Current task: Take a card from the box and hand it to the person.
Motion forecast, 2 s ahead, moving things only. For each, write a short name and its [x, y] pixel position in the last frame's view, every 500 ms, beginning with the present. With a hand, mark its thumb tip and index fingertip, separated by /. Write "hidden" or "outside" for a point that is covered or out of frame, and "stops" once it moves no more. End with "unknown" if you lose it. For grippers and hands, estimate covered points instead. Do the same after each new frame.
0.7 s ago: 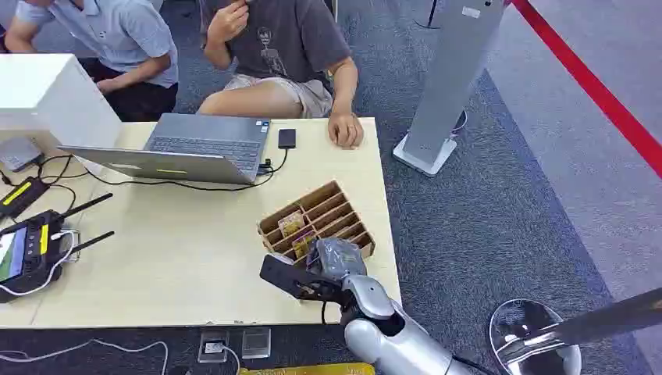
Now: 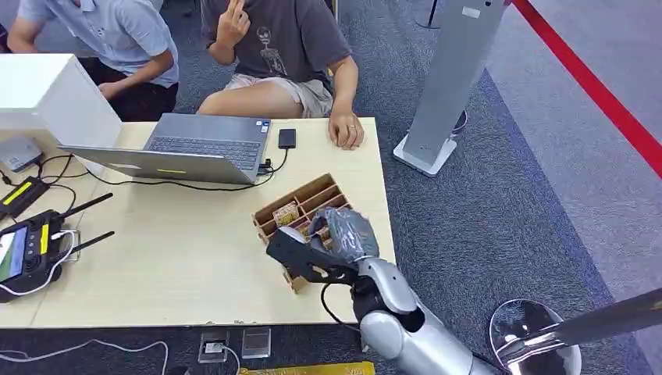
small yellow card: [307, 232] [306, 197] [293, 148] [288, 136] [255, 87]
robot hand: [312, 241]/[310, 228] [311, 209]/[309, 197] [297, 157]/[293, 146] [286, 150]/[283, 130] [289, 137]/[293, 104]
human hand (dark shirt) on the right: [332, 141]/[341, 146] [305, 125]/[318, 134] [292, 124]/[302, 135] [293, 123]/[301, 136] [261, 81]/[262, 91]
human hand (dark shirt) on the left: [236, 9]/[235, 0] [237, 9]/[238, 1] [235, 7]/[235, 1] [233, 7]/[231, 2] [233, 35]/[234, 38]
human hand (light blue shirt): [98, 88]/[96, 96] [112, 99]/[109, 107] [99, 86]/[96, 92] [104, 92]/[102, 101] [99, 85]/[96, 92]

